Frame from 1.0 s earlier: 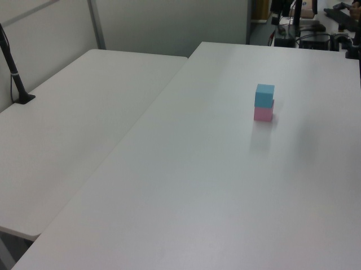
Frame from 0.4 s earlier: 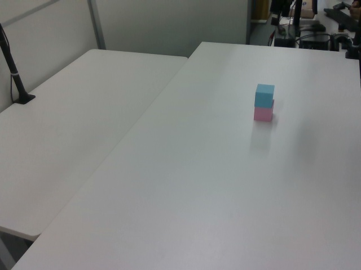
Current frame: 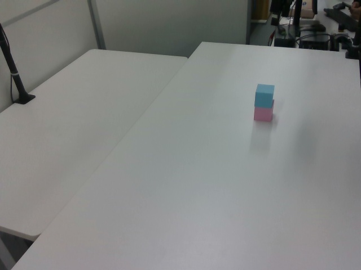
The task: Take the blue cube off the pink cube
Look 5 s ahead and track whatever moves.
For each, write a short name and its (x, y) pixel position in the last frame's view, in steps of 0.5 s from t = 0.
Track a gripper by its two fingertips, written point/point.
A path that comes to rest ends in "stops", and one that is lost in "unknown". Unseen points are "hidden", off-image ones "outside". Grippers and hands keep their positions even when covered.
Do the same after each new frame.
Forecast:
blue cube: (265, 96) (265, 96) (265, 96) (265, 96) (263, 95) (251, 84) (242, 90) (237, 97) stops
gripper: (285, 17)/(275, 25) (283, 29)/(280, 40) (276, 65)/(273, 77) (272, 81)/(270, 93) (266, 92)/(263, 101) (257, 78)/(254, 86) (242, 86)/(238, 94) (242, 89)/(236, 99) (239, 74)/(232, 85) (270, 29)/(263, 38) (287, 21)/(278, 29)

